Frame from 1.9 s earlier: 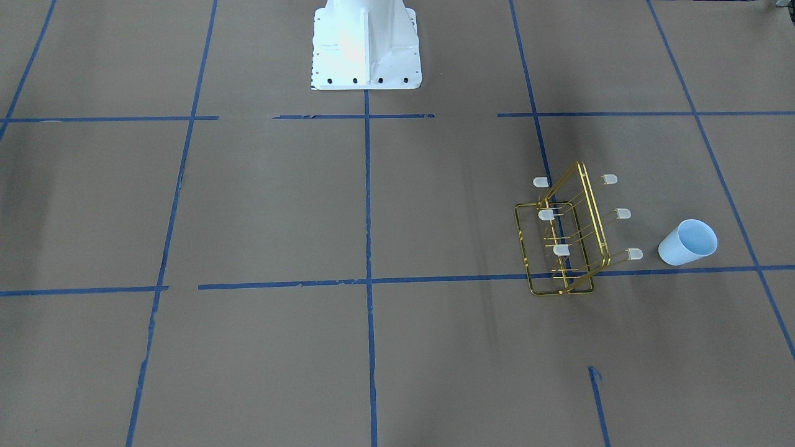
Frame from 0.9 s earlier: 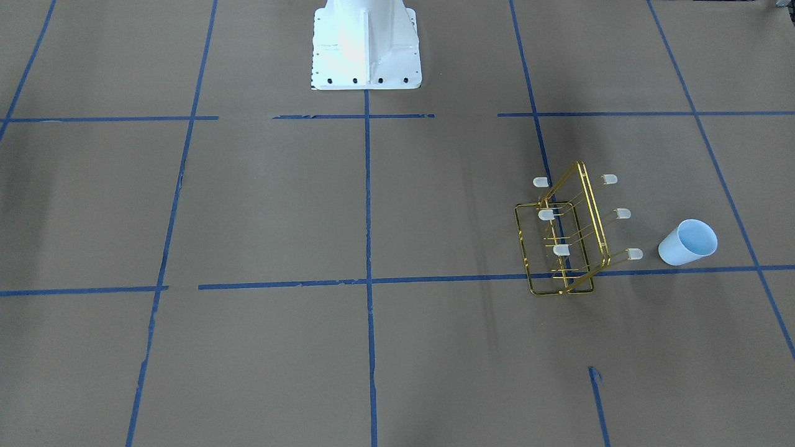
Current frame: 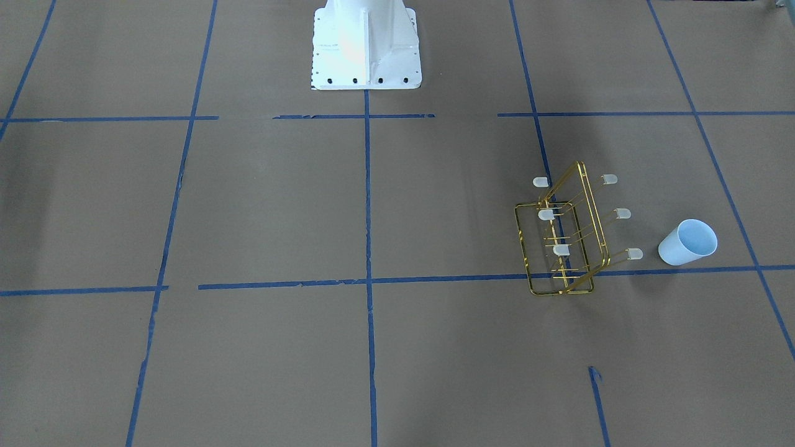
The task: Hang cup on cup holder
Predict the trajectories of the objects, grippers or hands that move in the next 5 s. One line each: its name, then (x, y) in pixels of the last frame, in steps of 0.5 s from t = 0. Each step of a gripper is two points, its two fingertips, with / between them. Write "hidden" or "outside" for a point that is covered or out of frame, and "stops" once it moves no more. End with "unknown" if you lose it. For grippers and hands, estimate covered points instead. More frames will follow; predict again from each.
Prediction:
robot's left gripper: outside (785, 170)/(737, 177) (732, 175)/(691, 185) (704, 192)/(670, 204) (705, 201)/(671, 214) (703, 208)/(670, 222) (702, 219)/(670, 234) (702, 230)/(671, 245) (705, 234)/(674, 251) (699, 239)/(668, 256) (688, 238)/(656, 254)

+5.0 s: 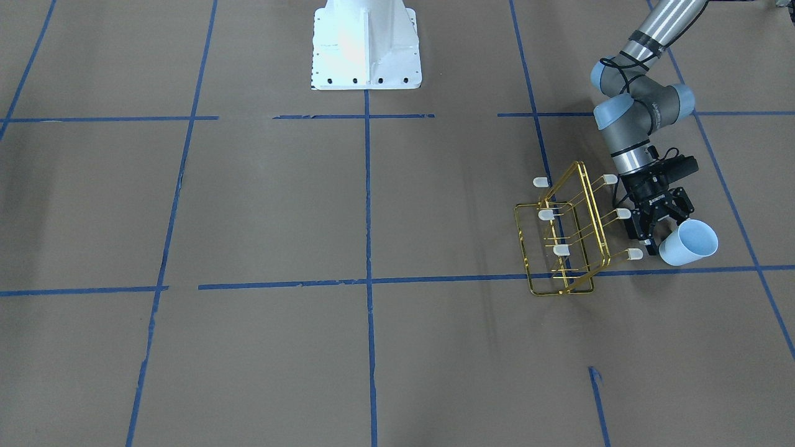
light blue cup: (688, 242) (691, 242) (694, 242) (698, 243) (701, 243) (714, 240) (740, 231) (752, 212) (758, 189) (739, 177) (720, 165)
robot's left gripper: (688, 238)/(656, 254) (693, 238)/(662, 254) (705, 239)/(674, 257) (707, 240)/(676, 258) (707, 243)/(680, 259) (715, 250)/(693, 263) (740, 244)/(718, 255) (752, 216)/(731, 224) (751, 203)/(739, 204) (730, 189)/(741, 182) (690, 177)/(724, 168)

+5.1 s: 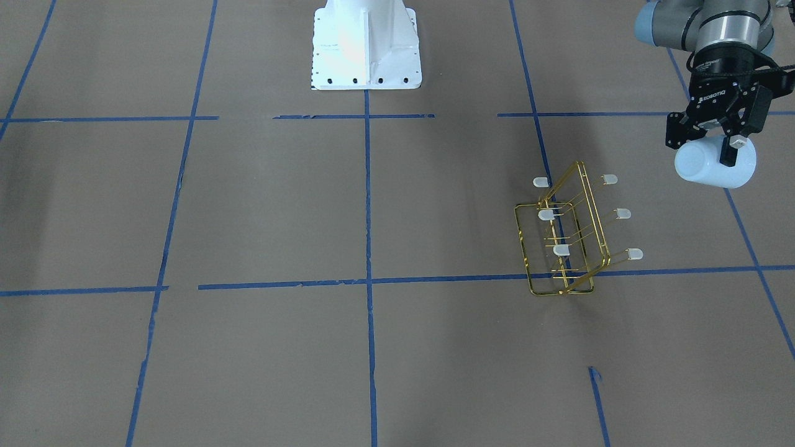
light blue cup: (714, 161) (706, 153) (693, 144) (680, 136) (661, 139) (644, 149) (635, 157) (627, 165) (614, 177) (600, 189) (601, 189)
robot's left gripper: (684, 173)/(722, 166) (675, 162)/(722, 156) (668, 151)/(716, 145) (662, 140)/(707, 135) (645, 142)/(684, 141) (628, 152)/(666, 151) (616, 164)/(652, 163) (613, 171)/(649, 170) (610, 172)/(648, 171) (602, 169)/(652, 167) (610, 169)/(666, 166)

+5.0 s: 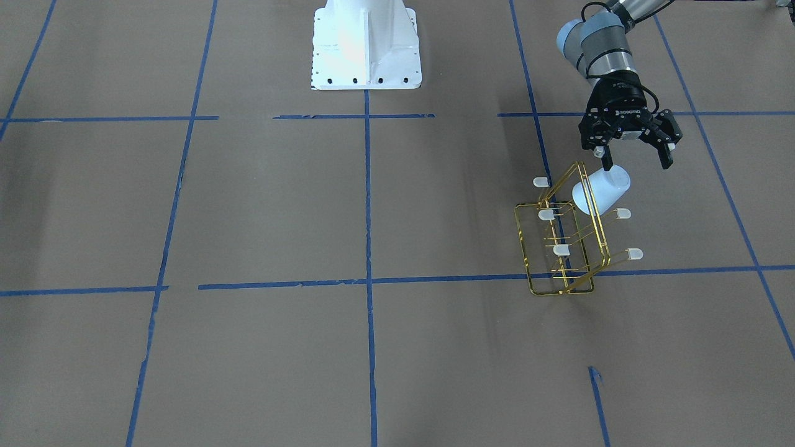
robot's left gripper: (610, 169)/(666, 166) (639, 181)/(706, 176) (695, 198)/(763, 192) (730, 197)/(778, 204) outside outside outside outside outside outside outside

